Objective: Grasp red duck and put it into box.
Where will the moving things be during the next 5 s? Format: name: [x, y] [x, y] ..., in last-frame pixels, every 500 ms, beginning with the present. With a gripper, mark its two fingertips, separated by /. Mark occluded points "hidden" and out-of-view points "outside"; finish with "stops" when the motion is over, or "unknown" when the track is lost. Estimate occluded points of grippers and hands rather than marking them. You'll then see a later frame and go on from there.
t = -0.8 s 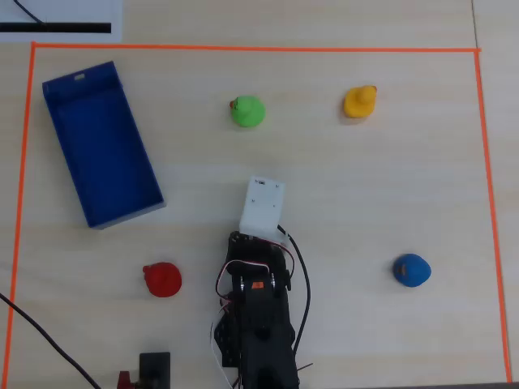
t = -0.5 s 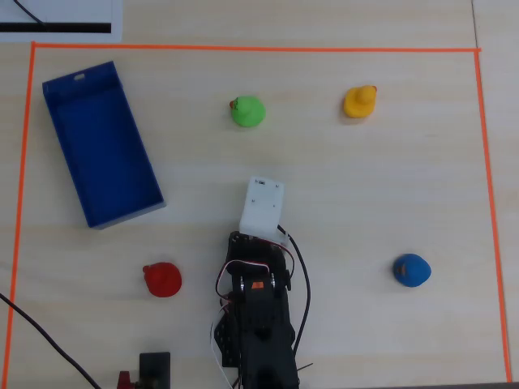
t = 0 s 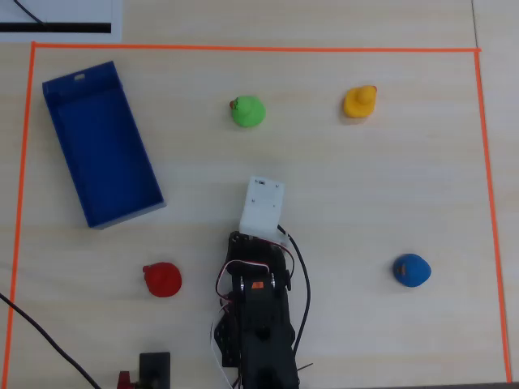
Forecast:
gripper: [252, 239]/[243, 237] [252, 239]/[243, 237] [252, 239]/[243, 237] [252, 239]/[243, 237] [252, 239]/[243, 237] [246, 240]/[245, 240] [242, 196]/[226, 193] [183, 253]/[159, 259] [175, 268]/[143, 275] [172, 272]/[140, 278] [172, 276]/[141, 280]

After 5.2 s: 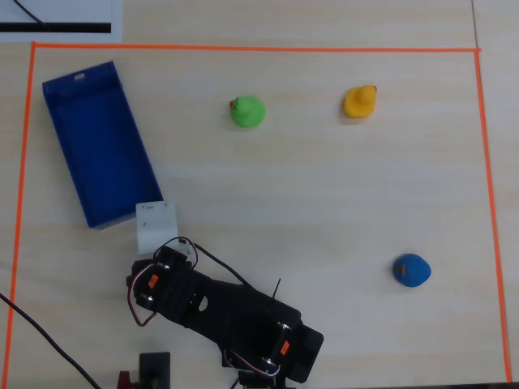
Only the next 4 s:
red rubber duck: hidden hidden [126, 169] [101, 140] [97, 147] stops
gripper: [171, 275]/[140, 279] [172, 273]/[167, 274] [125, 153]/[121, 150] [100, 114]/[96, 110] [103, 139]/[59, 118] [190, 91]/[190, 91] [243, 225]/[243, 225] [258, 241]/[258, 241] [259, 241]/[259, 241]

